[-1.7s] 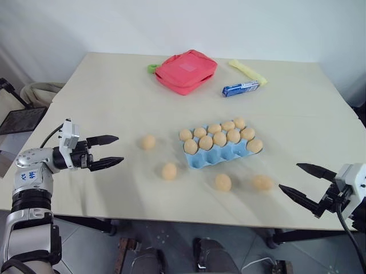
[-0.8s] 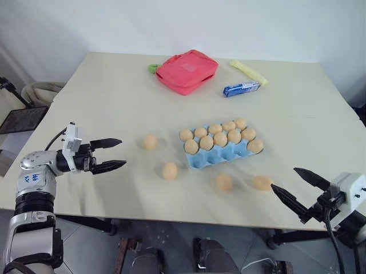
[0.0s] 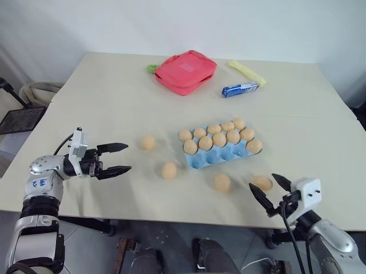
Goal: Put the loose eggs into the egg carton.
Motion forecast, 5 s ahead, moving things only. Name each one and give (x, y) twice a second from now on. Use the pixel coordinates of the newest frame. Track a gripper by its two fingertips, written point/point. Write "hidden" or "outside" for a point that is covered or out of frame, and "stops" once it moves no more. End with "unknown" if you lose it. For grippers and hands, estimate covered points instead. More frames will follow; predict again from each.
brown egg: (262, 183) (254, 167) (245, 151) (238, 144) (236, 149) (238, 149) stops
brown egg: (223, 183) (223, 183) (223, 183) (223, 183) (223, 183) (223, 183) (223, 183) (223, 183) (225, 180) (227, 157) (226, 147)
left gripper: (129, 146)/(132, 167) (130, 145)/(133, 167) (130, 145)/(134, 166) (130, 145)/(134, 167) (130, 144)/(133, 166) (130, 140)/(134, 162) (128, 138)/(132, 160) (127, 138)/(131, 159) (127, 138)/(132, 160) (129, 138)/(134, 160) (130, 139)/(134, 161)
right gripper: (272, 174)/(249, 183) (262, 160)/(242, 168) (252, 146)/(235, 152) (244, 138)/(227, 145) (242, 136)/(223, 149) (250, 155)/(232, 173) (257, 182)/(242, 204) (241, 174)/(225, 193) (229, 172)/(214, 184) (232, 152)/(216, 161) (230, 139)/(213, 150)

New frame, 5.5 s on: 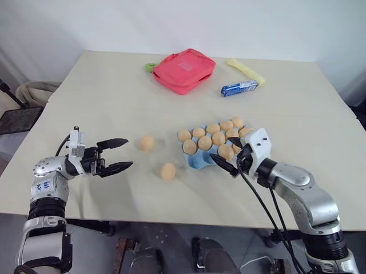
brown egg: (169, 171) (169, 171) (169, 171) (169, 171) (169, 170) (174, 165) (195, 153) (216, 154) stops
left gripper: (129, 140)/(133, 163) (124, 145)/(131, 167) (117, 150)/(128, 172) (148, 157)/(163, 178) (161, 161)/(174, 175) (170, 160)/(181, 169) (192, 147)/(202, 158) (213, 147)/(223, 160) (204, 142)/(218, 160) (162, 138)/(178, 155) (118, 149)/(138, 159)
right gripper: (228, 138)/(209, 154) (256, 156)/(240, 176) (287, 182)/(273, 204) (289, 177)/(274, 197) (287, 175)/(272, 195) (285, 174)/(269, 194) (285, 173)/(268, 193) (286, 176)/(269, 195) (288, 177)/(269, 195) (284, 173)/(267, 192) (280, 172)/(265, 192)

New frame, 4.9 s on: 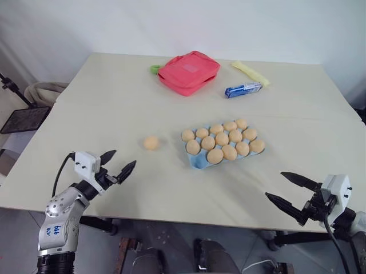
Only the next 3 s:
brown egg: (150, 143) (150, 143) (150, 143) (150, 142) (177, 147) (194, 157) (197, 162)
left gripper: (117, 150)/(136, 160) (124, 142)/(144, 152) (140, 134)/(158, 143) (149, 135)/(160, 140) (176, 140)/(187, 150) (196, 146)/(206, 162) (201, 144)/(210, 166)

